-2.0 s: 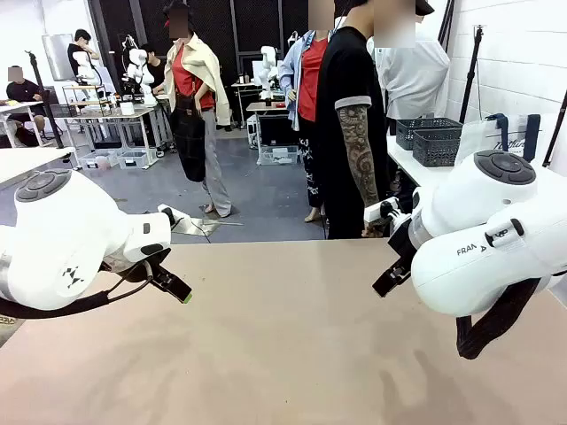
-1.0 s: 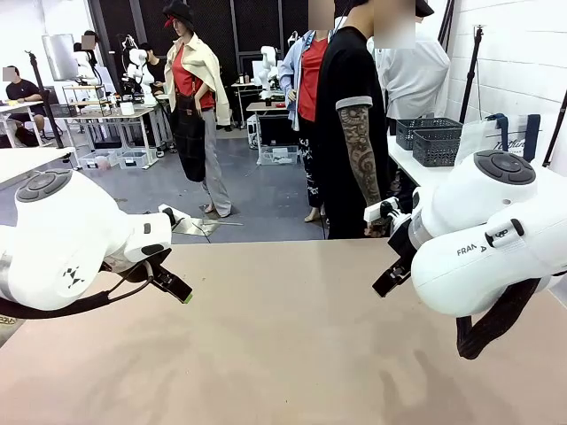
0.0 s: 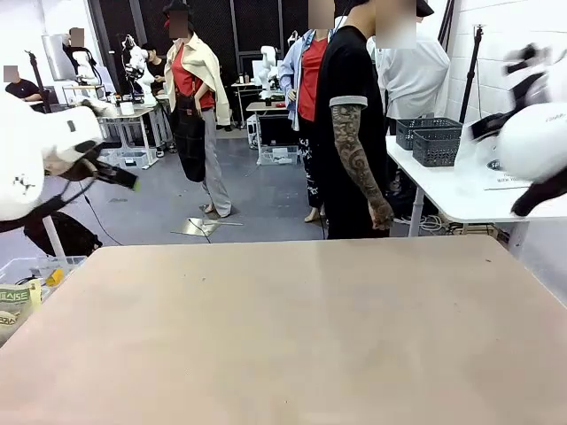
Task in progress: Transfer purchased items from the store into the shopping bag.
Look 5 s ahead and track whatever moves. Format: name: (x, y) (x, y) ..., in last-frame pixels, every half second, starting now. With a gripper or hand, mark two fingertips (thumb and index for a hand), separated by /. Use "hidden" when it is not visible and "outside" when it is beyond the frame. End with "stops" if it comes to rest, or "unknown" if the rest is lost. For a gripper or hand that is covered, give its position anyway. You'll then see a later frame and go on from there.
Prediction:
white shopping bag with blue handles: (503, 158) (503, 158) (501, 155) (465, 149) (422, 140) (358, 161) (285, 207) (253, 252) (245, 270) stops
hand on the left: (392, 220)/(388, 228) (446, 163)/(457, 172) (464, 141)/(473, 146) (424, 131)/(432, 135) (372, 121)/(380, 127) (313, 130)/(321, 136) (269, 153)/(266, 162) (250, 178)/(241, 187) (241, 193)/(231, 203) (237, 203)/(229, 213) (234, 211)/(227, 222)
hand on the right: outside outside outside outside (369, 208)/(375, 211) outside (374, 236)/(381, 244) (371, 236)/(379, 244) (365, 236)/(372, 244) (357, 236)/(363, 244) (352, 236)/(358, 244)
robot's left gripper: (135, 187)/(101, 176) (20, 210)/outside (38, 216)/outside (22, 218)/outside stops
robot's right gripper: (524, 129)/(479, 137) outside outside outside stops

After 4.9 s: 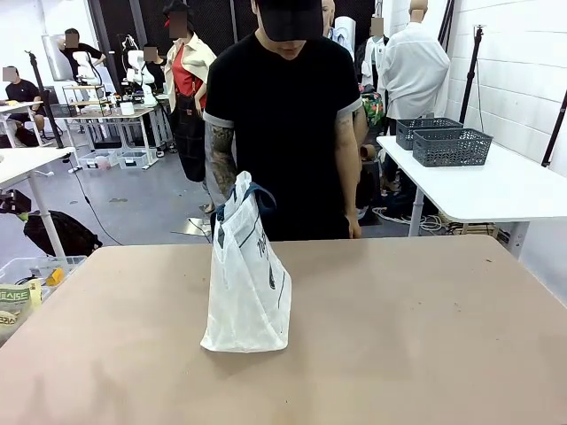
hand on the left: (234, 211)/(227, 221) (237, 212)/(229, 223) (238, 214)/(231, 225) (279, 236)/(272, 246) (348, 237)/(342, 246) (406, 196)/(401, 206) (430, 166)/(431, 177) (447, 142)/(456, 153) (451, 137)/(462, 149) (450, 134)/(462, 145) (426, 138)/(437, 147)
hand on the right: (350, 236)/(356, 243) (358, 236)/(364, 244) (349, 234)/(353, 242) outside outside outside outside (434, 123)/(446, 128) (432, 125)/(444, 130) outside outside
robot's left gripper: (23, 218)/outside (23, 218)/outside (25, 216)/outside (119, 154)/(81, 153) (155, 144)/(121, 144) (170, 143)/(136, 144) (225, 159)/(193, 160) (227, 157)/(195, 159) (244, 175)/(211, 177) (235, 181)/(200, 182) (235, 190)/(201, 191)
robot's right gripper: outside outside outside (505, 122)/(462, 116) (483, 118)/(440, 111) (441, 134)/(400, 129) (351, 178)/(307, 170) (342, 183)/(298, 176) (305, 206)/(258, 199) (284, 219)/(236, 213) (272, 211)/(226, 202)

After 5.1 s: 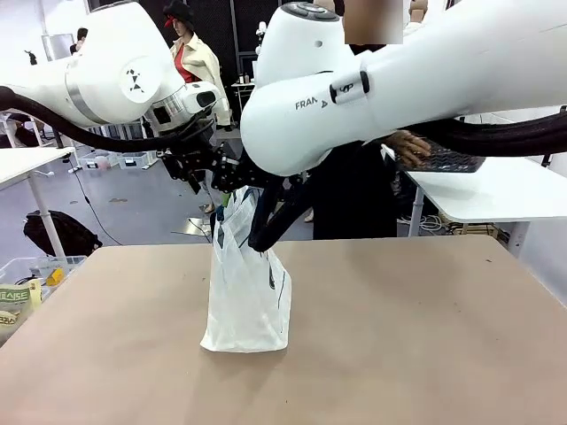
white shopping bag with blue handles: (247, 272) (247, 272) (247, 272) (245, 272) (232, 265) (222, 261) (217, 263) stops
dark gray plastic basket: (439, 148) (404, 162) (392, 175) (408, 201) (415, 234) (420, 256) (421, 260) stops
brown spiral notebook: hidden hidden hidden (401, 203) (409, 235) (414, 257) (415, 262) stops
hand on the left: (420, 139)/(431, 148) (369, 155)/(372, 166) (353, 160)/(353, 175) (364, 174)/(361, 202) (366, 203)/(362, 232) (361, 221)/(355, 247) (346, 223)/(338, 237) (334, 225)/(324, 229) outside outside outside
hand on the right: outside (401, 144)/(412, 144) (400, 155)/(415, 153) (423, 175)/(440, 180) (431, 201)/(454, 209) (434, 214)/(461, 226) (429, 210)/(459, 224) (425, 206)/(457, 223) outside outside outside
robot's left gripper: (235, 190)/(200, 191) (235, 197)/(201, 198) (237, 205)/(204, 206) (229, 213)/(213, 213) (214, 212)/(213, 212) (177, 212)/(176, 212) (154, 213)/(154, 213) stops
robot's right gripper: (271, 211)/(226, 203) (274, 213)/(230, 205) (272, 221)/(229, 215) (264, 221)/(241, 218) (257, 221)/(255, 221) (272, 217)/(271, 217) (277, 221)/(277, 220) (280, 225)/(280, 225) stops

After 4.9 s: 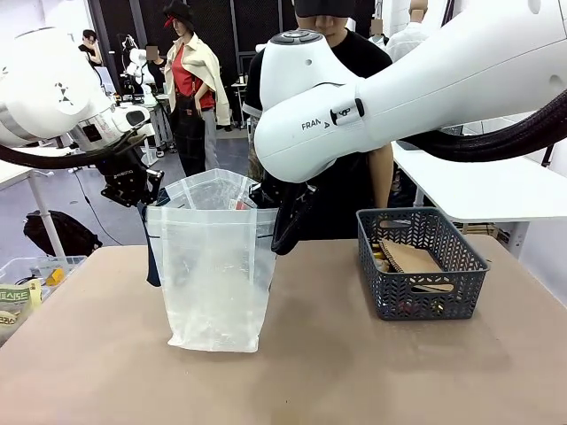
brown spiral notebook: (415, 266) (415, 266) (415, 266) (341, 257) (267, 249) (209, 257) (221, 295) (221, 305) stops
small black stationery item: hidden hidden hidden hidden hidden (412, 264) (408, 253) (392, 207) hidden hidden hidden
hand on the left: outside outside (401, 236)/(388, 251) (335, 226)/(322, 238) (268, 215)/(256, 226) (218, 217)/(205, 227) (224, 248)/(210, 259) outside outside outside (253, 282)/(239, 294)
hand on the right: outside outside (392, 200)/(399, 206) (396, 209)/(402, 215) (399, 218)/(406, 225) (403, 232)/(411, 240) (392, 255)/(415, 260) (380, 205)/(396, 215) (389, 228)/(409, 235) (397, 251)/(422, 256) (399, 260)/(424, 265)

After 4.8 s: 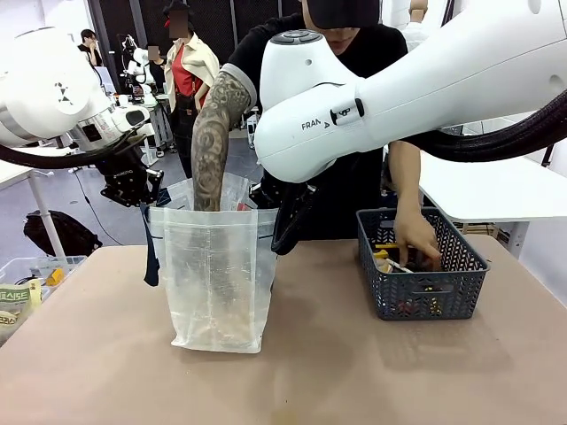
thin yellow and black pens: (394, 246) (392, 243) (390, 240) (388, 237) (431, 203) (434, 217) (428, 222) (430, 222) (437, 214) hidden hidden
chunky yellow stationery item: (381, 256) (381, 256) (381, 256) (381, 256) (381, 256) (381, 256) (382, 255) (386, 247) (424, 211) hidden hidden
small roll of tape: (384, 266) (384, 266) (384, 266) (384, 266) (384, 267) (388, 270) (391, 270) (394, 265) (398, 267) hidden hidden
hand on the left: (233, 291)/(219, 304) (282, 268)/(270, 279) (332, 245)/(322, 255) (381, 221)/(374, 231) (384, 246)/(389, 256) (382, 252)/(381, 262) (377, 248)/(383, 258) (378, 242)/(389, 249) (388, 260)/(405, 265) outside outside
hand on the right: (402, 265)/(430, 268) (395, 254)/(415, 261) (388, 243)/(401, 253) (381, 232)/(387, 245) (430, 198)/(433, 210) (439, 206)/(429, 226) (435, 214)/(432, 233) (436, 213)/(432, 232) (441, 201)/(436, 221) (411, 194)/(406, 212) (372, 188)/(366, 203)

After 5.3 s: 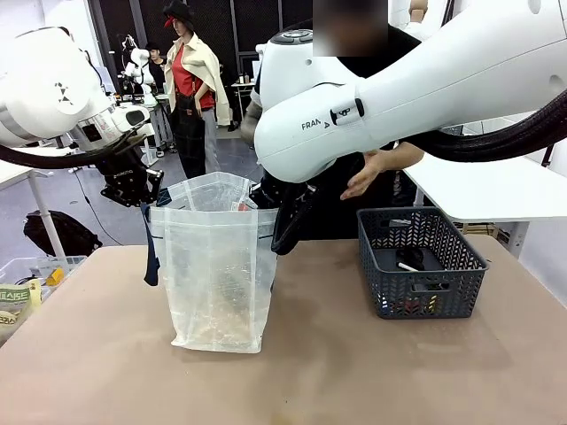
black scissors: (411, 263) (411, 263) (411, 263) (411, 263) (415, 250) (429, 195) (432, 189) (431, 203) (425, 197) (423, 211) (426, 203)
slim dark pen: hidden hidden hidden hidden hidden hidden hidden (415, 203) (417, 199) (421, 215) (422, 209)
red and gray tool: (407, 306) (407, 306) (407, 306) (407, 306) (407, 306) (407, 306) (407, 306) (407, 306) (407, 306) (412, 200) (421, 201)
hand on the left: outside (240, 296)/(225, 309) (238, 297)/(223, 312) outside (399, 244)/(411, 250) (409, 194)/(416, 208) (405, 262)/(415, 271) (411, 189)/(415, 203) (407, 285)/(420, 290) (415, 194)/(416, 208) (387, 255)/(400, 264)
hand on the right: (349, 184)/(342, 198) (396, 191)/(390, 211) (418, 200)/(412, 218) (430, 199)/(415, 215) (431, 196)/(421, 212) (422, 192)/(424, 207) (422, 182)/(426, 199) (422, 197)/(423, 212) (415, 192)/(423, 210) (429, 209)/(429, 226) (421, 195)/(430, 217)

